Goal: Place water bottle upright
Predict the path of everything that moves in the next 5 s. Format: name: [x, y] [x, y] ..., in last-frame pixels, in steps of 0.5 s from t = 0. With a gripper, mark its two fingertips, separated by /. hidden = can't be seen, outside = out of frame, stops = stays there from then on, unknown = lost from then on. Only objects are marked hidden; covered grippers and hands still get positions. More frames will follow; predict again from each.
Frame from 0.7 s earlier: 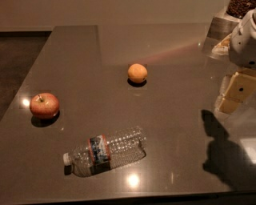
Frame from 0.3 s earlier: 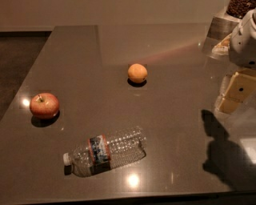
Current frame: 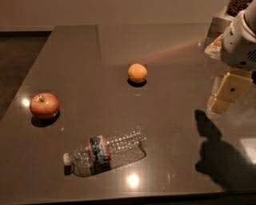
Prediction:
clear plastic water bottle: [106, 149] [106, 149] [106, 149] [106, 149] [106, 149] [106, 149] [106, 149] [106, 149] [106, 142] [106, 129] [107, 110]
robot gripper: [212, 116]/[206, 51] [191, 129]/[178, 56] [169, 141]/[155, 67] [146, 153]/[137, 81] [131, 162]/[122, 91] [121, 169]/[110, 99] [115, 173]/[103, 107] [110, 171]/[101, 120] [108, 160]/[102, 125] [107, 142]/[104, 119] [107, 123]/[104, 100]

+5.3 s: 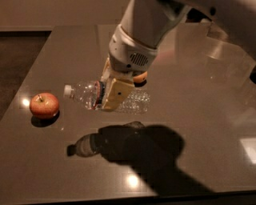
clear plastic water bottle: [108, 97] [111, 89] [115, 86] [119, 85] [122, 86] [126, 88] [129, 89] [131, 90] [134, 91] [133, 93] [133, 94]
robot gripper: [106, 110]/[104, 86] [107, 101]/[109, 79] [109, 96]/[115, 75] [111, 94]/[120, 74] [113, 95]/[123, 76] [116, 95]/[127, 78] [118, 96]/[131, 80] [121, 96]/[134, 82] [122, 96]/[137, 83] [122, 102]/[139, 83] [122, 114]/[147, 78]

